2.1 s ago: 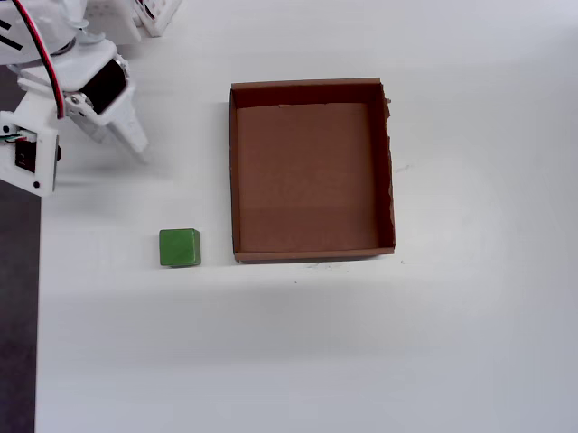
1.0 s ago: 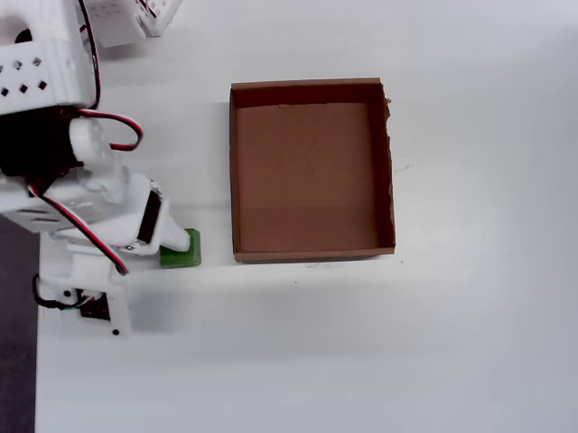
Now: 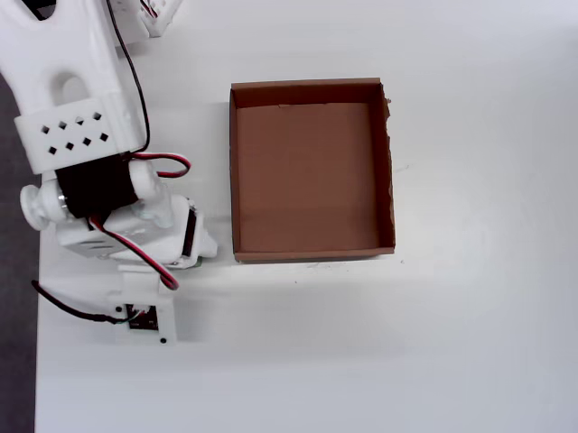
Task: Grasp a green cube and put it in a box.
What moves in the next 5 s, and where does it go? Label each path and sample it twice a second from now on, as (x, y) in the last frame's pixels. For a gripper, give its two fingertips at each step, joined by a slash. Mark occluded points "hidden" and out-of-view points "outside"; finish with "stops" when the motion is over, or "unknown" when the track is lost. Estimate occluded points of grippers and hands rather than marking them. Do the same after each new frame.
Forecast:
green cube: (180, 247) (180, 247) (177, 246) (204, 228) hidden hidden hidden hidden (305, 161) stops
white gripper: (215, 253)/(163, 247) (203, 250)/(162, 247) (198, 247)/(158, 244) (242, 213)/(198, 216) (312, 138)/(269, 152) (316, 145)/(276, 157) (322, 150)/(283, 162) (335, 152)/(287, 166) (291, 150)/(236, 159) (148, 151)/(101, 133) (151, 131)/(111, 117)

